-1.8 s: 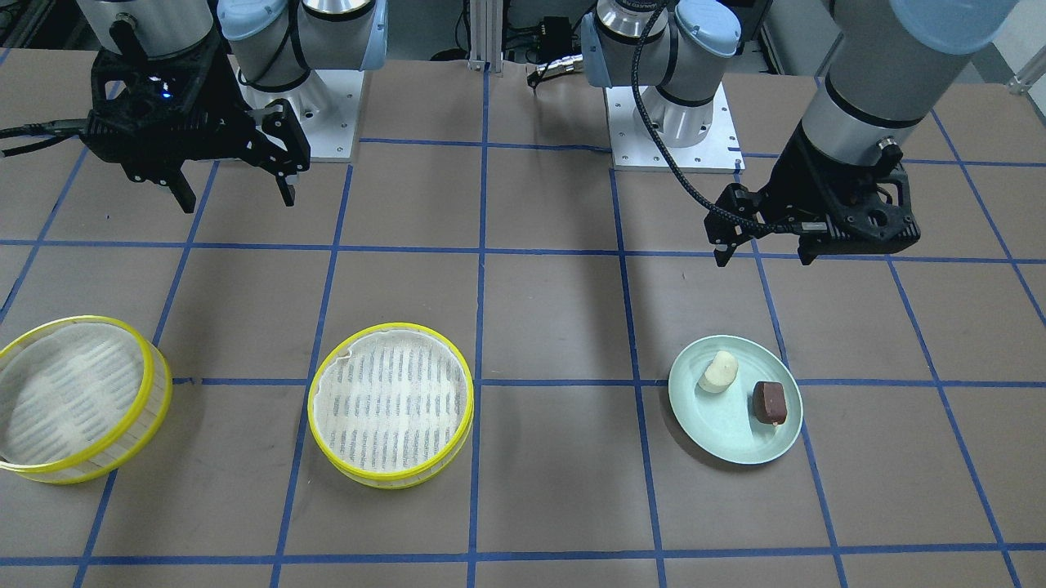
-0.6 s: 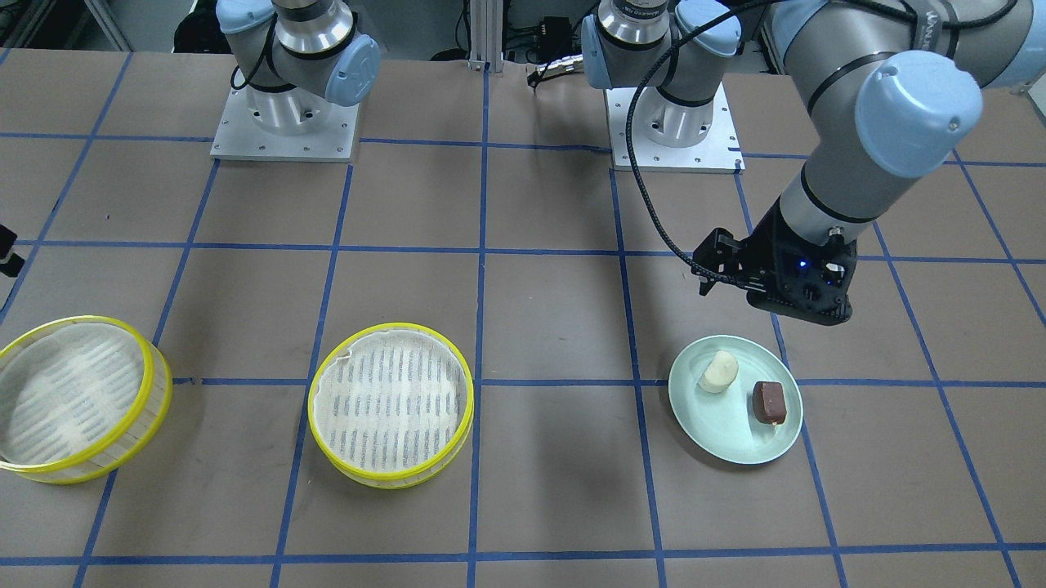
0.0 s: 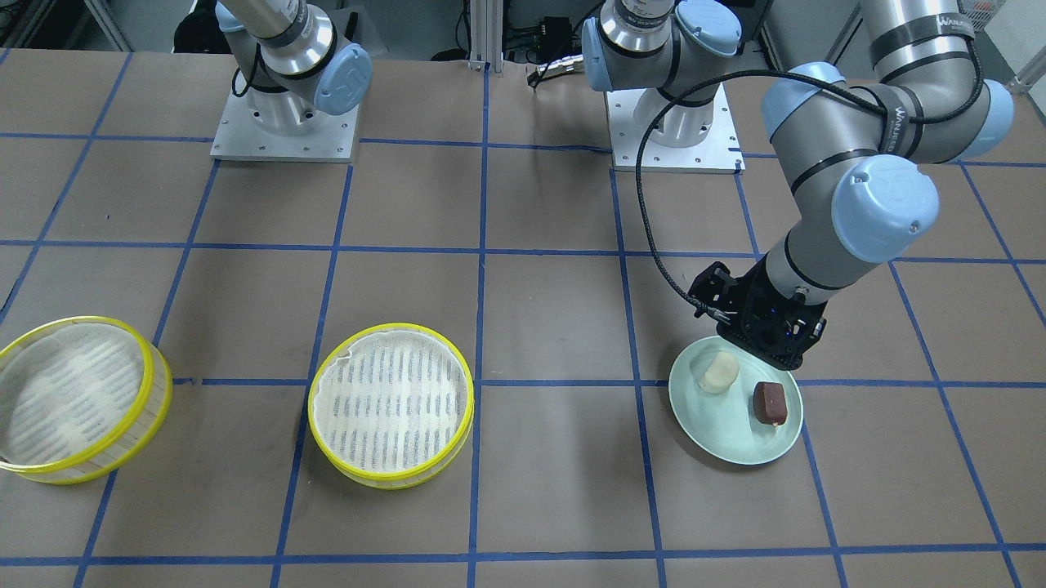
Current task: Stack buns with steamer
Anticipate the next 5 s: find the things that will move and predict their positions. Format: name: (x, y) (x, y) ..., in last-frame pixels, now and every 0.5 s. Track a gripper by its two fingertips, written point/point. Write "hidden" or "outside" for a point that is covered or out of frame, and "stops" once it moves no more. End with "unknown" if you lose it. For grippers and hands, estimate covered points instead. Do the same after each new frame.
yellow-rimmed steamer tray: (75, 399) (75, 399) (73, 397) (72, 392) (71, 386) (71, 379) (78, 376) (95, 378) (119, 376) (145, 371) (166, 367)
white bun: (719, 371) (719, 371) (716, 372) (690, 372) (645, 371) (599, 370) (541, 372) (467, 380) hidden hidden hidden
robot's left gripper: (754, 344)/(696, 312) (741, 363)/(689, 331) (737, 376)/(689, 344) (724, 379)/(688, 353) (717, 376)/(707, 370) (642, 363)/(635, 361) (523, 356)/(517, 355) (450, 362)/(445, 360) (441, 381)/(434, 380) (455, 383)/(416, 378) (456, 373)/(400, 371)
robot's right gripper: outside outside (3, 396)/outside outside outside outside outside (9, 370)/(3, 369) (36, 370)/(30, 370) (56, 363)/(49, 362) (88, 351)/(82, 350)

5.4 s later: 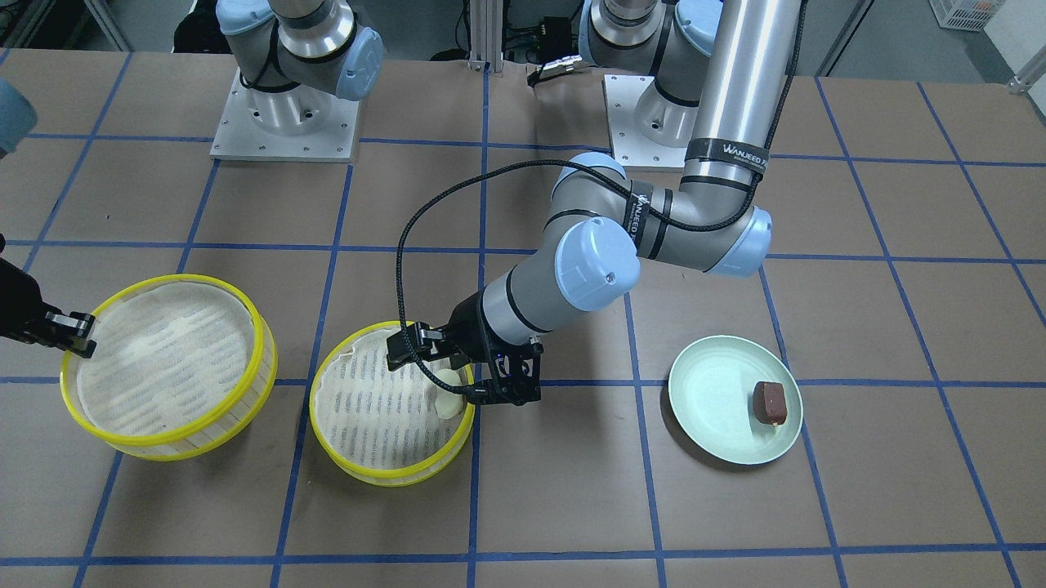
yellow-rimmed steamer tray: (168, 367) (260, 370) (331, 374) (359, 380) (384, 385) stops
brown bun: (770, 402) (770, 402) (770, 402) (770, 402) (770, 402) (770, 402) (750, 406) (727, 409) (597, 387) (467, 364) (420, 373)
robot's left gripper: (448, 363)/(392, 364) (543, 375)/(484, 377) (715, 356)/(652, 348) (799, 362)/(738, 341) (800, 387)/(743, 368) (792, 393)/(740, 378) (765, 395)/(750, 392) (716, 396)/(706, 396) (578, 375)/(571, 375) (450, 351)/(443, 351) (421, 337)/(387, 338)
robot's right gripper: (92, 350)/(86, 350) (152, 350)/(146, 349) (277, 348)/(271, 346) (307, 360)/(302, 358) (312, 359)/(306, 358) (314, 353)/(309, 351) (315, 365)/(286, 357) (268, 333)/(191, 317) (223, 235)/(134, 229) (239, 234)/(151, 232) (245, 234)/(158, 231)

